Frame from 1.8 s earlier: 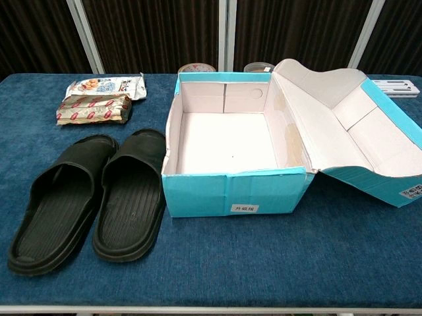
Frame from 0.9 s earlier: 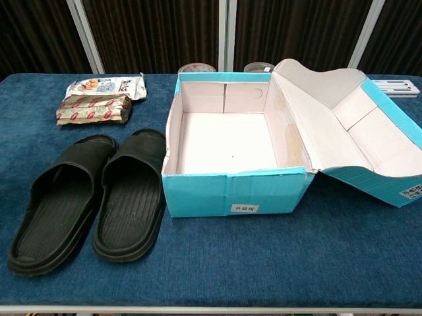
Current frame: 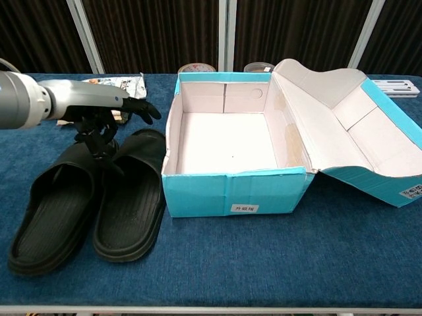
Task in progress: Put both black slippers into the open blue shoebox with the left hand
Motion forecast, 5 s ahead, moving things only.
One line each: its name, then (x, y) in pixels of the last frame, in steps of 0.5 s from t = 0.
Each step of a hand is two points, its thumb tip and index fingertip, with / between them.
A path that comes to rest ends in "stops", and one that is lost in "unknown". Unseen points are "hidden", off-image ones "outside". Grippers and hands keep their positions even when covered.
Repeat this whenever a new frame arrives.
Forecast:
black slipper: (131, 195) (131, 195) (125, 181) (117, 132) (135, 51) (214, 70) (265, 91) (272, 112) (272, 114) (272, 110) (272, 115)
left robot hand: (123, 174)/(160, 118) (129, 179)/(162, 136) (121, 153)/(144, 117) (106, 97)/(123, 67) (115, 11)/(127, 0) (194, 36)/(202, 14) (243, 64)/(249, 34) (249, 92)/(254, 62) (250, 99)/(253, 69) (248, 97)/(253, 63) (251, 108)/(253, 70)

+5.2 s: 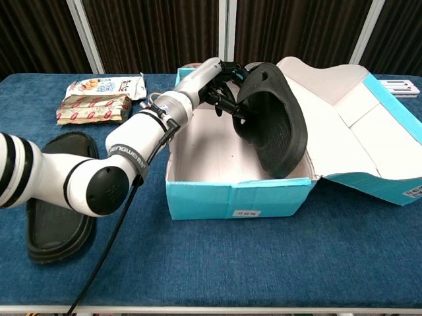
black slipper: (272, 119) (273, 119) (274, 121) (275, 122) (273, 122) (258, 114) (238, 104) (222, 103) (216, 107) stops
blue shoebox with hinged lid: (282, 140) (282, 140) (282, 140) (282, 140) (281, 139) (274, 131) (258, 122) (252, 119) stops
left robot hand: (253, 115)/(253, 76) (249, 116)/(260, 57) (249, 113)/(290, 54) (255, 130)/(319, 95) (254, 154)/(321, 139) (238, 157)/(294, 145) (221, 143)/(272, 128) (205, 139)/(254, 122) (200, 148)/(255, 125) (212, 126)/(269, 89) (151, 102)/(187, 63)

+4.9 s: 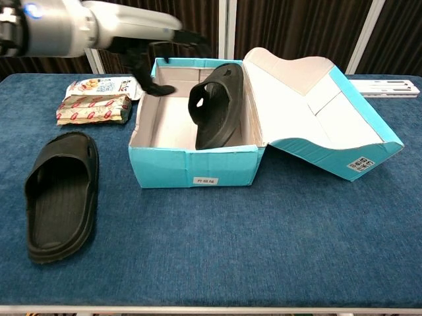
black slipper: (217, 107) (217, 107) (217, 107) (217, 107) (217, 107) (217, 107) (217, 107) (217, 107) (215, 109) (220, 123) (219, 127)
black slipper: (62, 197) (62, 197) (62, 197) (63, 196) (66, 176) (87, 98) (140, 47) (178, 64) (184, 89) (190, 110) (185, 117)
blue shoebox with hinged lid: (250, 118) (250, 118) (250, 118) (250, 118) (250, 118) (250, 118) (250, 118) (250, 118) (249, 119) (250, 128) (246, 130)
left robot hand: (173, 90)/(208, 55) (61, 151)/(100, 97) (62, 172)/(94, 120) (60, 170)/(89, 133) (60, 148)/(84, 120) (76, 69)/(92, 49) (123, 17)/(134, 0) (162, 36)/(169, 8) (171, 66)/(181, 33) (181, 88)/(192, 56) (175, 97)/(184, 67)

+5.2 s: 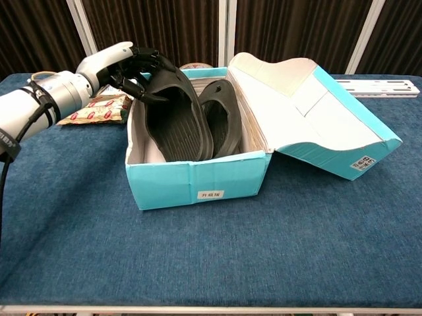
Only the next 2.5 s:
black slipper: (178, 117) (179, 124) (177, 124) (176, 124) (170, 123) (169, 123)
left robot hand: (167, 100)/(175, 70) (166, 113)/(176, 73) (153, 119)/(177, 70) (151, 132)/(183, 92) (131, 108)/(160, 66) outside

